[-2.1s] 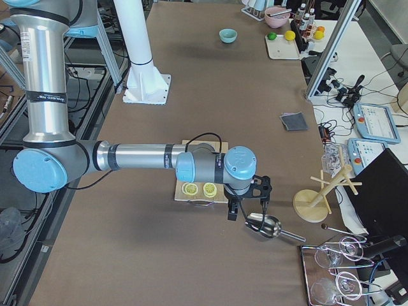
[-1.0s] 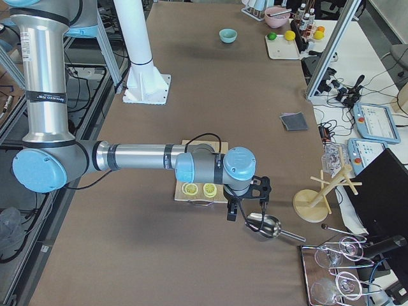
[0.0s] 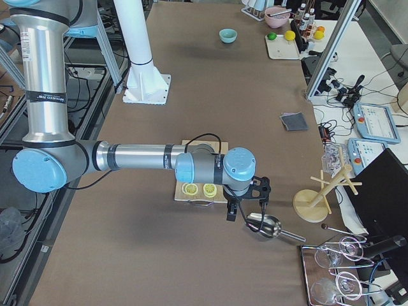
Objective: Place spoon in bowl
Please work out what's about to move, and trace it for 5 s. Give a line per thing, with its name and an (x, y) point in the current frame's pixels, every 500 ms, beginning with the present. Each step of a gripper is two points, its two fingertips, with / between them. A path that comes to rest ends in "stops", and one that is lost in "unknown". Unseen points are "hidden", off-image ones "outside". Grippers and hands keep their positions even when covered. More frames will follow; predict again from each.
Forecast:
robot's left gripper: outside outside outside outside outside outside (238, 4)/(236, 7) (236, 17)/(235, 20) (232, 25)/(231, 28) (229, 30)/(228, 34) (228, 33)/(227, 35)
robot's right gripper: (234, 191)/(231, 215) (234, 191)/(231, 214) (234, 191)/(232, 214) (235, 190)/(233, 213) (238, 184)/(237, 208) (247, 170)/(250, 192) (246, 174)/(250, 196) (246, 180)/(251, 202) (249, 171)/(251, 193) (250, 167)/(251, 188) (250, 166)/(251, 187)

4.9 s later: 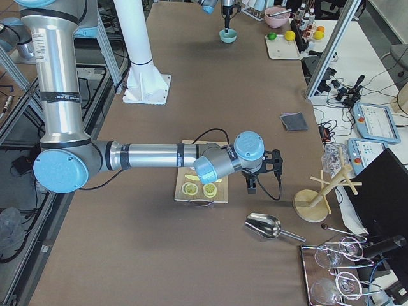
light green bowl: (228, 36) (233, 30) (235, 39) (236, 58) (237, 78) (234, 81) (232, 85) stops
robot's left gripper: (228, 32)/(227, 35) (228, 34)/(228, 35) (242, 24)/(243, 24) (245, 49)/(245, 49) (235, 74)/(235, 74) (231, 80)/(231, 80) (230, 76)/(231, 79) (242, 54)/(242, 60) (254, 37)/(254, 44) stops
robot's right gripper: (250, 166)/(251, 188) (251, 166)/(252, 187) (252, 167)/(253, 188) (251, 168)/(252, 189) (249, 168)/(250, 189) (250, 166)/(252, 187) (250, 161)/(252, 182) (248, 142)/(247, 160) (225, 148)/(224, 164) (213, 154)/(213, 170) (212, 158)/(213, 168)

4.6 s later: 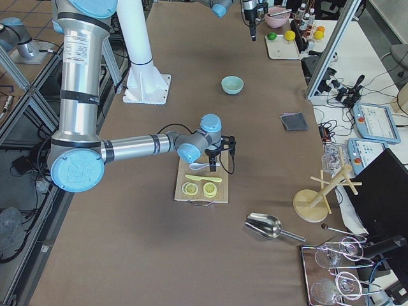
white spoon: (203, 166) (203, 165) (206, 159) (216, 141) (226, 120) (237, 93) (237, 78) (237, 86) (237, 87) (237, 87) hidden
robot's left gripper: (255, 36)/(255, 42) (255, 36)/(255, 42) (255, 36)/(255, 42) (255, 36)/(255, 42) (254, 36)/(254, 42) (255, 33)/(255, 39) (256, 29)/(257, 35) stops
robot's right gripper: (213, 155)/(213, 170) (212, 159)/(212, 168) (213, 161)/(213, 163) (218, 146)/(218, 148) (237, 117)/(237, 119) (248, 93)/(247, 94) (244, 76)/(244, 77) (238, 78)/(237, 79) (240, 80)/(240, 81) (242, 76)/(241, 82) (245, 73)/(243, 87)

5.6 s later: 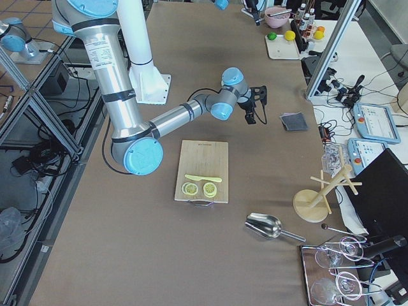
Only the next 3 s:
robot's left gripper: (258, 21)/(259, 26) (258, 3)/(258, 8) outside outside stops
robot's right gripper: (255, 108)/(254, 123) (258, 134)/(259, 151) (225, 187)/(229, 207) (208, 198)/(209, 222) (217, 192)/(218, 215) stops

